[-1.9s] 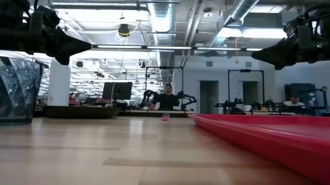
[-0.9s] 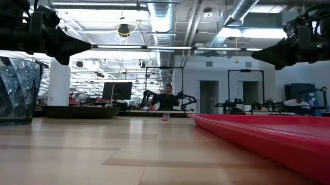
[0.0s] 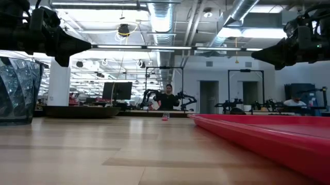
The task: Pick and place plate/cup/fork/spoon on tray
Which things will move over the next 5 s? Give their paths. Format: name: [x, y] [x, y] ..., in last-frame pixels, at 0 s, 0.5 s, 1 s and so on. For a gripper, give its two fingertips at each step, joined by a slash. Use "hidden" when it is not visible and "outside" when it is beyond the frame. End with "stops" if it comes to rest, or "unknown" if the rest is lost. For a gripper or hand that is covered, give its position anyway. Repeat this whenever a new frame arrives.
red plastic tray: [281, 135] [281, 135] [281, 135] [281, 135] [281, 135] [281, 135] [278, 136] [273, 140] [247, 143] [209, 148] [201, 145]
robot's left gripper: [91, 48]/[91, 48] [85, 49]/[85, 49] [116, 44]/[116, 44] [154, 58]/[154, 58] [199, 80]/[199, 79] [214, 106]/[217, 106] [204, 118]/[206, 117] [199, 121]/[199, 121] [198, 121]/[198, 121] [199, 121]/[199, 120] [197, 113]/[197, 113]

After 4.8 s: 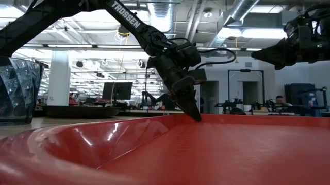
red plastic tray: [186, 150] [225, 138] [256, 128] [253, 125] [250, 122] [249, 121] [250, 123] [250, 120] [244, 136] [239, 142] [237, 142]
robot's left gripper: [199, 121]/[199, 120] [191, 98]/[192, 97] [182, 94]/[183, 94] [163, 92]/[163, 91] [147, 92]/[148, 91] [148, 92]/[149, 92] [147, 94]/[148, 93] [140, 101]/[141, 100] [125, 107]/[127, 106] [122, 109]/[125, 108] [148, 99]/[150, 96]

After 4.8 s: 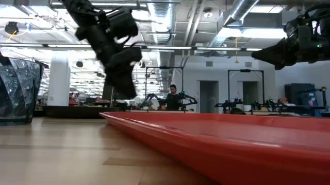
red plastic tray: [237, 142] [237, 142] [237, 139] [237, 127] [232, 113] [217, 103] [206, 102] [197, 108] [186, 129] [184, 134] [184, 134]
blue textured translucent cup: [14, 90] [14, 90] [14, 90] [14, 90] [14, 90] [14, 90] [10, 90] [7, 90] [3, 88] stops
robot's left gripper: [135, 97]/[138, 95] [154, 110]/[156, 109] [151, 121]/[152, 119] [153, 110]/[153, 109] [144, 94]/[145, 93] [124, 87]/[125, 87] [104, 92]/[106, 91] [96, 101]/[97, 100] [78, 112]/[84, 110] [101, 93]/[103, 92] [137, 69]/[137, 69]
robot's right gripper: [252, 56]/[252, 57] [252, 56]/[252, 57] [252, 56]/[252, 57] [252, 56]/[252, 57] [252, 56]/[252, 57] [252, 56]/[251, 57] [252, 56]/[251, 57] [252, 55]/[251, 56] [252, 55]/[251, 56] [252, 52]/[251, 53] [259, 69]/[259, 70]

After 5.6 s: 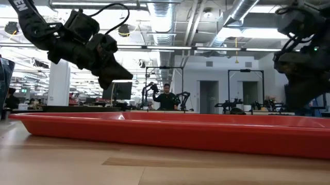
red plastic tray: [184, 134] [184, 134] [180, 132] [176, 129] [174, 129] [173, 129] [171, 129] [174, 129] stops
robot's left gripper: [132, 78]/[132, 78] [131, 79]/[131, 79] [131, 80]/[131, 80] [130, 83]/[130, 83] [129, 85]/[129, 85] [128, 87]/[128, 86] [128, 87]/[128, 87] [128, 87]/[128, 87] [128, 87]/[128, 87] [129, 85]/[129, 85] [114, 74]/[114, 74]
robot's right gripper: [288, 105]/[295, 110] [294, 119]/[301, 121] [278, 118]/[280, 119] [264, 115]/[267, 116] [254, 116]/[257, 117] [257, 115]/[260, 116] [261, 116]/[264, 117] [260, 116]/[264, 117] [256, 113]/[264, 115] [224, 88]/[225, 89] [190, 64]/[191, 65]

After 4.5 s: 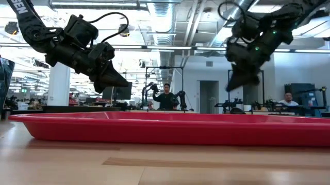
blue textured translucent cup: [3, 87] [3, 87] [3, 87] [3, 87] [6, 87] [63, 70] [118, 74] [136, 91] [137, 95] stops
robot's left gripper: [129, 85]/[129, 85] [114, 74]/[114, 74] [49, 44]/[48, 43] outside outside [54, 46]/[54, 46] [130, 68]/[130, 68] [136, 72]/[135, 72] [139, 70]/[138, 69] [136, 46]/[135, 44] [118, 35]/[118, 35]
robot's right gripper: [224, 88]/[225, 89] [190, 64]/[191, 65] [184, 66]/[184, 66] [183, 59]/[183, 60] [182, 59]/[183, 59] [183, 55]/[183, 55] [201, 60]/[201, 61] [204, 55]/[203, 55] [203, 53]/[203, 54] [202, 49]/[202, 50] [174, 43]/[174, 43]

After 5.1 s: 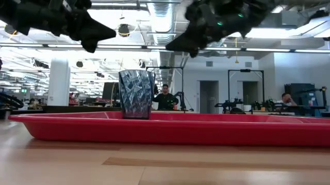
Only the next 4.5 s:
blue textured translucent cup: [137, 95] [138, 94] [145, 93] [164, 73] [195, 66] [233, 82] [254, 96] [255, 99] stops
robot's left gripper: [116, 34]/[116, 34] [111, 39]/[111, 39] [110, 35]/[110, 35] [111, 28]/[111, 28] [110, 31]/[110, 31] stops
robot's right gripper: [166, 46]/[166, 47] [151, 59]/[149, 61] [151, 81]/[147, 80] [161, 66]/[160, 66] [195, 60]/[195, 61] [233, 72]/[233, 73] [250, 90]/[250, 90] [244, 90]/[245, 91] stops

